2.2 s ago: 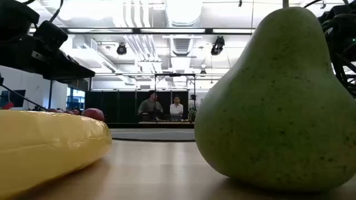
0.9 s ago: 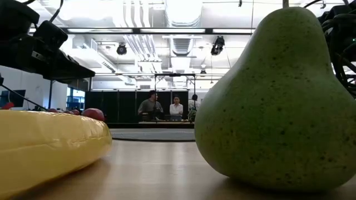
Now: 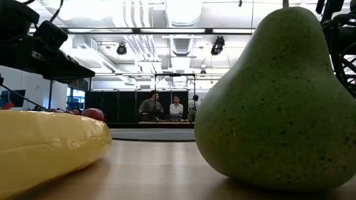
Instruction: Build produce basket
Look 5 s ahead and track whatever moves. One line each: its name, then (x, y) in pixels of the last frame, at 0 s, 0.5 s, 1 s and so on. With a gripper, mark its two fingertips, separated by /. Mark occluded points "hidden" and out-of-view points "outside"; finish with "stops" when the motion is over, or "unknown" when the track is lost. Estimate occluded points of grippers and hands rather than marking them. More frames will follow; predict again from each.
black wire basket: (354, 72) (354, 72) (354, 72) (354, 72) (354, 71) (342, 52) (259, 36) (159, 64) (161, 93) (162, 106) (162, 106)
robot's right gripper: (275, 54)/(275, 54) (270, 42)/(270, 42) (275, 26)/(273, 36) (310, 60)/(294, 72) (322, 105)/(312, 109) (317, 78)/(316, 79) (233, 40)/(233, 40) (207, 105)/(208, 106) (205, 108)/(206, 108) (200, 89)/(207, 94) (225, 39)/(227, 46)

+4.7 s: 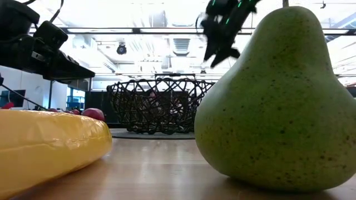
robot's right gripper: (205, 63)/(210, 69) (247, 44)/(248, 55) (269, 82)/(263, 99) (258, 136)/(261, 140) (275, 142)/(276, 142) (271, 106)/(271, 107) (321, 97)/(299, 105) (329, 142)/(295, 137) (260, 66)/(249, 78) (166, 81)/(175, 88) (158, 114)/(170, 116)

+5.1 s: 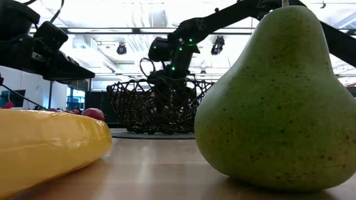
red grape bunch: (60, 118) (60, 118) (60, 118) (60, 118) (60, 118) (60, 118) (60, 118) (66, 106) (99, 60) (151, 26) (178, 83)
robot's left gripper: (91, 81)/(91, 81) (91, 81)/(91, 81) (92, 78)/(92, 78) (100, 27)/(100, 27) (63, 64)/(63, 64) (43, 95)/(52, 91) (45, 116)/(53, 114) (65, 96)/(65, 96) (92, 2)/(92, 2) outside (179, 49)/(179, 49)
robot's right gripper: (157, 113)/(169, 115) (160, 70)/(171, 74) (178, 16)/(194, 26) (203, 8)/(219, 15) (206, 18)/(219, 20) (208, 21)/(220, 20) (208, 21)/(219, 20) (208, 21)/(219, 20) (209, 20)/(220, 18) outside/(235, 1) outside

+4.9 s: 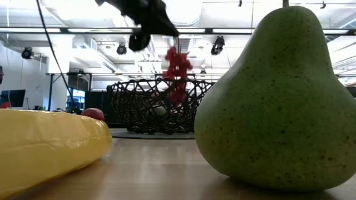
red grape bunch: (177, 76) (181, 102) (177, 109) (175, 111) (173, 112) stops
dark avocado: hidden hidden hidden hidden hidden hidden hidden (57, 109) (130, 46) (141, 98) (137, 116)
robot's left gripper: (177, 36)/(177, 36) (180, 72)/(180, 72) (176, 87)/(179, 85) (149, 48)/(155, 44) (69, 70)/(79, 69) (38, 101)/(58, 103) (43, 115)/(62, 119) (52, 104)/(63, 106) (130, 51)/(135, 41) (132, 97)/(139, 97) (132, 109)/(143, 111)
robot's right gripper: outside outside/(238, 0) outside/(237, 2) (223, 2)/(237, 8) (220, 10)/(235, 14) stops

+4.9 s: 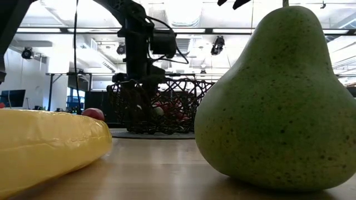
red apple: (93, 119) (93, 119) (93, 119) (93, 119) (93, 119) (95, 118) (98, 118) (101, 118) (102, 118) (95, 118) (87, 118)
robot's left gripper: (132, 109)/(142, 111) (135, 81)/(147, 79) (94, 74)/(109, 75) (86, 97)/(102, 98) (88, 110)/(103, 112) (90, 104)/(105, 104) (86, 97)/(102, 97) (93, 110)/(108, 110) (98, 110)/(110, 109) (69, 105)/(81, 99) (71, 91)/(81, 80)
robot's right gripper: (220, 11)/(234, 14) (220, 11)/(234, 14) (218, 9)/(232, 13) (217, 8)/(231, 13) (215, 6)/(229, 11) (214, 5)/(229, 11) (214, 5)/(229, 11) stops

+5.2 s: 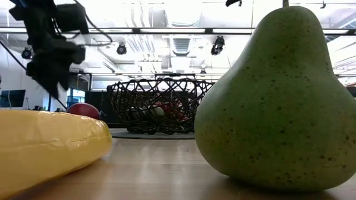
black wire basket: (162, 106) (162, 106) (162, 106) (162, 106) (162, 106) (162, 106) (162, 106) (164, 106) (169, 107) (177, 106) (176, 107)
small pale green fruit: (156, 114) (156, 114) (156, 114) (156, 114) (156, 114) (156, 114) (156, 114) (158, 114) (162, 114) (168, 113) (167, 114)
red grape bunch: (171, 113) (171, 113) (171, 113) (171, 113) (171, 113) (171, 113) (172, 113) (173, 113) (177, 114) (182, 112) (181, 112)
dark avocado: (136, 117) (136, 117) (136, 117) (136, 117) (136, 117) (136, 117) (136, 117) (138, 117) (144, 117) (151, 117) (152, 117)
red apple: (83, 118) (85, 118) (86, 117) (83, 117) (86, 117) (88, 117) (91, 117) (97, 117) (106, 117) (114, 89) (139, 41)
robot's left gripper: (57, 95)/(65, 88) (56, 113)/(59, 114) (69, 111)/(69, 111) (83, 56)/(83, 56) (53, 98)/(56, 95) (62, 110)/(67, 103) (63, 112)/(65, 107) (73, 117)/(70, 114) (84, 122)/(84, 121) (90, 88)/(90, 88) (118, 41)/(118, 41)
robot's right gripper: (212, 4)/(226, 11) (212, 4)/(226, 10) (212, 4)/(226, 11) (213, 4)/(226, 10) (213, 4)/(226, 10) (213, 4)/(226, 10) (213, 5)/(227, 10) (213, 4)/(227, 10) (213, 4)/(227, 10) (213, 5)/(227, 10) (219, 6)/(232, 10)

